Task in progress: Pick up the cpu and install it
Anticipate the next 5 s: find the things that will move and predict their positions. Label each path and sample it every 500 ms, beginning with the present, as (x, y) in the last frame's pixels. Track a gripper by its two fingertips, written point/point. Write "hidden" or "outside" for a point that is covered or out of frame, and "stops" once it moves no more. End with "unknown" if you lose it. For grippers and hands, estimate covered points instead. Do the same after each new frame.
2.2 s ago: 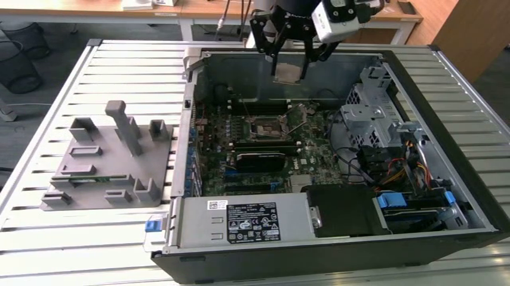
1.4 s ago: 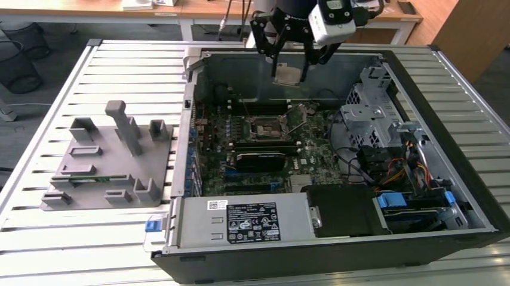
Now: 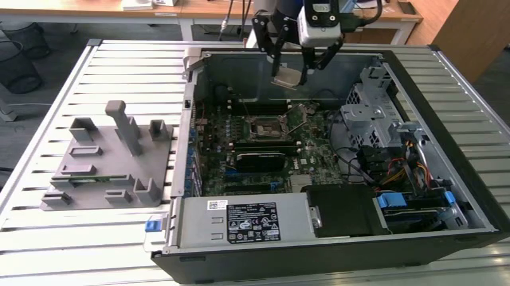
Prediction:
gripper: (300, 85)/(277, 78) (300, 87)/(278, 78) (300, 88)/(279, 78) (300, 89)/(280, 78) (299, 91)/(281, 79) (299, 92)/(282, 79) (298, 94)/(283, 80) (297, 95)/(284, 81) (296, 96)/(285, 81) stops

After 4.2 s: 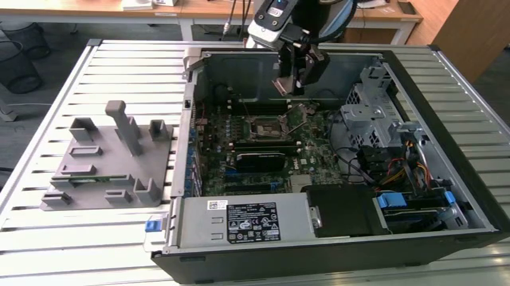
silver square CPU chip: (286, 84) (286, 85) (285, 86) (284, 87) (280, 84) (277, 84) (276, 85) (275, 89) (275, 92) stops
gripper: (296, 97)/(285, 82) (295, 98)/(286, 83) (294, 99)/(287, 84) (292, 100)/(287, 84) (287, 98)/(282, 82) (284, 96)/(279, 80) (282, 98)/(279, 83) (282, 101)/(278, 86) (281, 103)/(277, 89) stops

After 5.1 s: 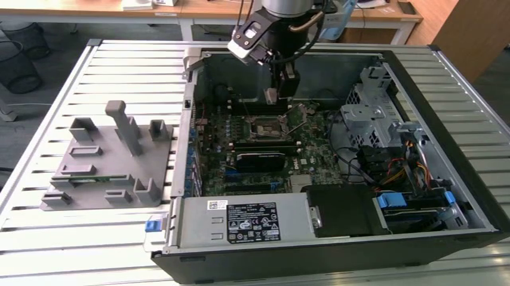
silver square CPU chip: (275, 95) (274, 97) (273, 99) (273, 101) (272, 103) (271, 105) (270, 107) (270, 109) (269, 111) stops
gripper: (280, 107)/(276, 92) (280, 109)/(276, 94) (280, 110)/(276, 95) (280, 113)/(276, 98) (278, 115)/(274, 100) (276, 117)/(273, 102) (275, 119)/(272, 105) (274, 122)/(271, 108) (273, 124)/(270, 109) stops

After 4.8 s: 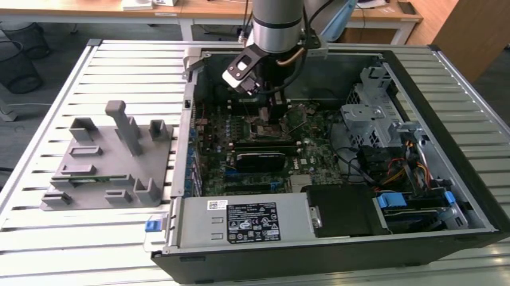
silver square CPU chip: (269, 114) (269, 114) (269, 115) (269, 116) (268, 117) (268, 118) (268, 119) (267, 121) stops
gripper: (272, 126)/(269, 111) (272, 126)/(269, 112) (272, 126)/(269, 112) (272, 127)/(269, 112) (271, 129)/(269, 114) (271, 131)/(268, 117) (270, 133)/(268, 118) (270, 134)/(267, 120) stops

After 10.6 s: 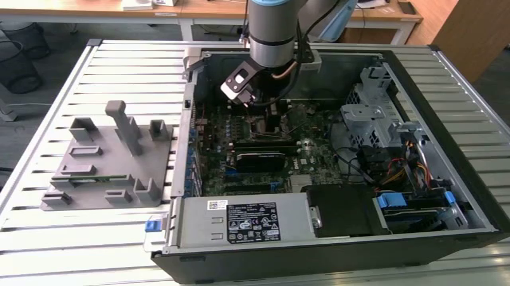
gripper: (269, 133)/(267, 118) (269, 131)/(267, 122) (269, 128)/(268, 126) (269, 127)/(269, 126) (269, 126)/(269, 126) (269, 125)/(269, 125) (269, 124)/(269, 123) (270, 120)/(270, 119) (270, 115)/(270, 114) stops

